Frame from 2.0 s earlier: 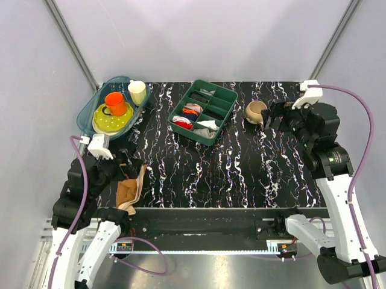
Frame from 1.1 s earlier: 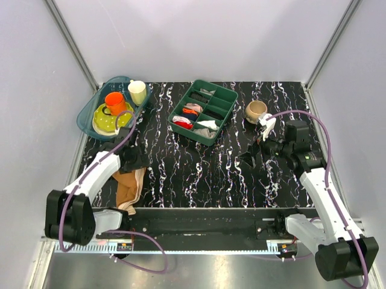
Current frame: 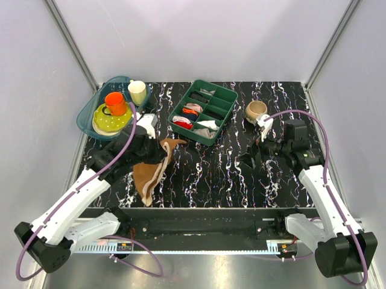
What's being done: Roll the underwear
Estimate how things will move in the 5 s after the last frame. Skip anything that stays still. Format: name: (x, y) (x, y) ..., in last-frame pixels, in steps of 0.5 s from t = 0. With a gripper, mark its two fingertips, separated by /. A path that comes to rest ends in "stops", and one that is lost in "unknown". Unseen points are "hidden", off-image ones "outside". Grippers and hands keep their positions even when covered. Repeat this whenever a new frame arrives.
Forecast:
brown underwear with cream waistband: (153, 169) (186, 173) (200, 181) (206, 185) (206, 185) (206, 185) (206, 185) (206, 185) (209, 182) (219, 175) (230, 173)
robot's left gripper: (166, 153)/(166, 153) (189, 155)/(189, 155) (210, 159)/(211, 159) (189, 158)/(202, 166) (181, 189)/(194, 195) (184, 176)/(198, 184) (191, 161)/(196, 173) (196, 161)/(200, 171) (200, 166)/(201, 167) (206, 153)/(206, 153) (220, 172)/(220, 172)
robot's right gripper: (238, 157)/(249, 144) (237, 162)/(245, 147) (236, 169)/(241, 151) (237, 173)/(234, 152) (237, 188)/(227, 173) (231, 176)/(232, 160) (231, 174)/(238, 165) (230, 173)/(234, 168) (234, 171)/(234, 171) (246, 140)/(246, 140) (267, 155)/(267, 155)

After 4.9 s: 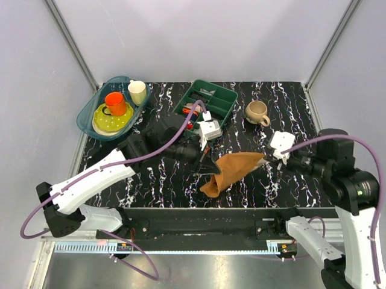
brown underwear with cream waistband: (231, 171) (226, 181) (224, 166) (224, 172) (225, 178) (226, 184) (226, 183) (226, 182) (226, 176) (222, 171) (220, 170)
robot's left gripper: (220, 171)/(220, 171) (213, 152)/(213, 153) (205, 139)/(206, 139) (204, 161)/(204, 162) (205, 178)/(206, 180) (205, 184)/(206, 186) (198, 186)/(204, 196) (207, 172)/(211, 177) (201, 160)/(207, 162) (182, 140)/(198, 151) (201, 173)/(205, 192)
robot's right gripper: (265, 154)/(265, 154) (254, 148)/(254, 148) (245, 133)/(245, 133) (243, 160)/(243, 160) (247, 177)/(247, 177) (247, 188)/(247, 188) (247, 191)/(245, 184) (241, 177)/(241, 177) (239, 165)/(239, 165) (243, 178)/(241, 163) (246, 187)/(242, 173)

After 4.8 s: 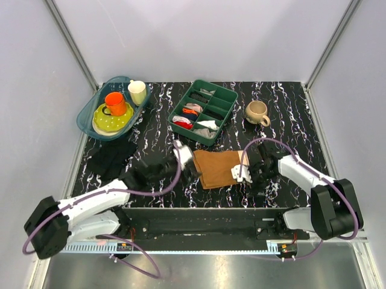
brown underwear with cream waistband: (220, 169) (221, 171) (222, 174) (223, 177) (224, 179) (226, 178) (225, 180) (223, 184) (221, 184) (219, 182) (217, 180)
robot's left gripper: (193, 155)/(202, 172) (206, 179)/(207, 197) (213, 180)/(213, 194) (212, 183)/(212, 187) (213, 196)/(213, 196) (209, 189)/(209, 189) (209, 190)/(209, 190) (205, 167)/(209, 175) (244, 168)/(244, 168) (245, 174)/(245, 174) (238, 171)/(240, 172)
robot's right gripper: (248, 195)/(243, 180) (247, 189)/(243, 176) (246, 187)/(242, 176) (244, 179)/(244, 178) (250, 191)/(250, 191) (245, 179)/(245, 179) (247, 185)/(247, 185) (248, 189)/(248, 189) (248, 187)/(248, 187) (247, 183)/(247, 183) (242, 173)/(242, 173)

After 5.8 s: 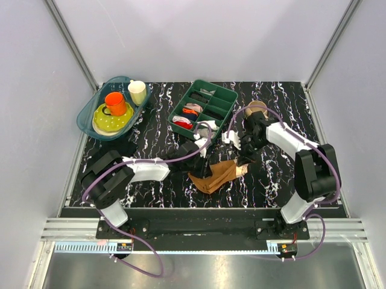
brown underwear with cream waistband: (217, 175) (218, 173) (218, 173) (217, 172) (216, 171) (215, 170) (213, 169) (212, 168) stops
robot's left gripper: (209, 172)/(212, 174) (198, 166)/(203, 168) (201, 168)/(207, 171) (203, 171)/(208, 173) (198, 164)/(206, 166) (178, 183)/(189, 183) (183, 186)/(192, 182) (189, 178)/(197, 171) (181, 172)/(191, 165) (170, 167)/(184, 164) (189, 185)/(201, 181)
robot's right gripper: (238, 164)/(238, 164) (236, 163)/(236, 163) (235, 164)/(235, 164) (234, 164)/(235, 163) (223, 162)/(224, 150) (218, 166)/(219, 155) (217, 163)/(217, 163) (208, 164)/(212, 158) (214, 155)/(217, 144) (235, 181)/(225, 167) (238, 174)/(226, 164)

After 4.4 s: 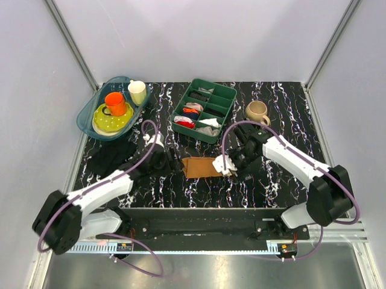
brown underwear with cream waistband: (210, 167) (210, 167) (209, 166) (208, 161) (210, 163) (214, 172) (216, 177) (216, 177) (216, 175) (218, 172) (216, 169)
robot's left gripper: (168, 169)/(183, 165) (187, 185)/(199, 181) (190, 175)/(201, 168) (183, 166)/(195, 161) (181, 172)/(190, 181) (205, 191)/(211, 208) (212, 187)/(216, 206) (214, 194)/(215, 196) (215, 194)/(215, 195) (214, 189)/(214, 189) (215, 187)/(215, 187)
robot's right gripper: (234, 181)/(225, 166) (237, 175)/(226, 164) (240, 176)/(228, 167) (235, 172)/(228, 166) (224, 186)/(223, 185) (219, 194)/(219, 194) (218, 197)/(218, 196) (219, 198)/(219, 197) (225, 177)/(225, 174) (238, 194)/(232, 178) (227, 199)/(219, 186)

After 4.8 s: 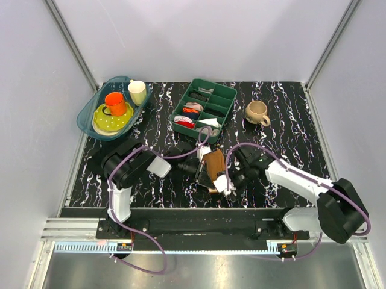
brown underwear with cream waistband: (217, 170) (214, 168) (212, 165) (216, 170) (221, 177) (227, 181) (233, 178) (237, 174) (238, 172) (239, 170) (239, 169)
robot's left gripper: (214, 187)/(214, 187) (213, 183)/(214, 183) (193, 174)/(199, 184) (184, 171)/(196, 186) (205, 185)/(211, 205) (219, 187)/(221, 198) (226, 192)/(226, 192) (232, 185)/(232, 185) (230, 185)/(230, 185) (230, 184)/(232, 184) (217, 162)/(229, 167)
robot's right gripper: (227, 198)/(219, 184) (223, 190)/(217, 179) (219, 181)/(218, 178) (219, 189)/(218, 186) (226, 194)/(225, 192) (229, 194)/(228, 192) (241, 183)/(240, 173) (263, 179)/(264, 165) (246, 192)/(240, 175) (243, 190)/(239, 178) (242, 185)/(240, 179)

